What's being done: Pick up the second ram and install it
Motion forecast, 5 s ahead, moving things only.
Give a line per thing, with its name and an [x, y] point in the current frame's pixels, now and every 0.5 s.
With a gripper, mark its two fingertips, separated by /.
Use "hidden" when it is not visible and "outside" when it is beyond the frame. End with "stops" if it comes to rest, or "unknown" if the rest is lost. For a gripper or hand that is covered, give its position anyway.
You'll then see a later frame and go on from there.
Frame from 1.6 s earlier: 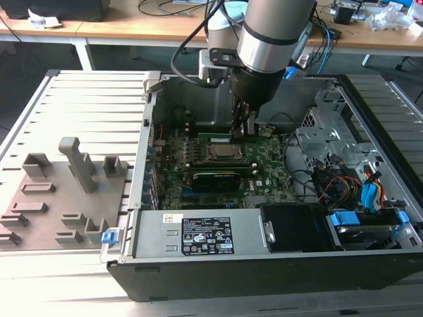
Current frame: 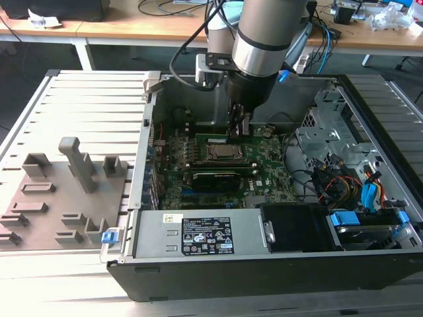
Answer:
green RAM stick: [225, 139] [225, 142] [225, 145] [225, 149] [224, 153] [223, 157] [222, 159] stops
gripper: [229, 145]/[229, 147] [228, 149]/[228, 150] [228, 151]/[228, 153] [228, 155]/[228, 156] [227, 160]/[227, 161] [225, 162]/[225, 164] [224, 164]/[224, 166] stops

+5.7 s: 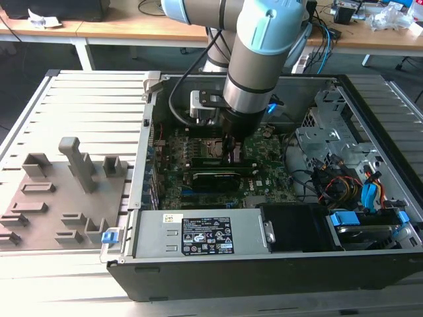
gripper: [223, 167]/[223, 168] [223, 168]/[223, 169] [225, 168]/[225, 169] [225, 169]/[225, 170] [225, 166]/[225, 170] [226, 154]/[226, 154] [226, 152]/[226, 153] [226, 152]/[226, 153] [241, 156]/[241, 156] [246, 161]/[246, 161] [245, 161]/[245, 161]

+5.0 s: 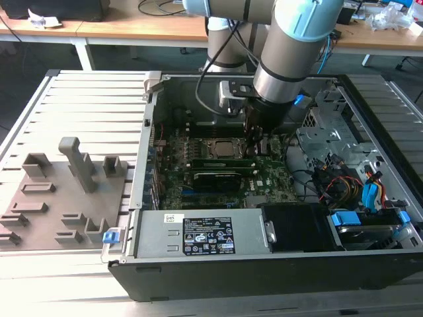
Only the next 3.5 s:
gripper: [245, 161]/[245, 161] [224, 161]/[224, 161] [207, 161]/[207, 162] [205, 163]/[205, 163] [205, 163]/[205, 163] [211, 161]/[211, 161] [223, 161]/[223, 161] [224, 153]/[224, 153]

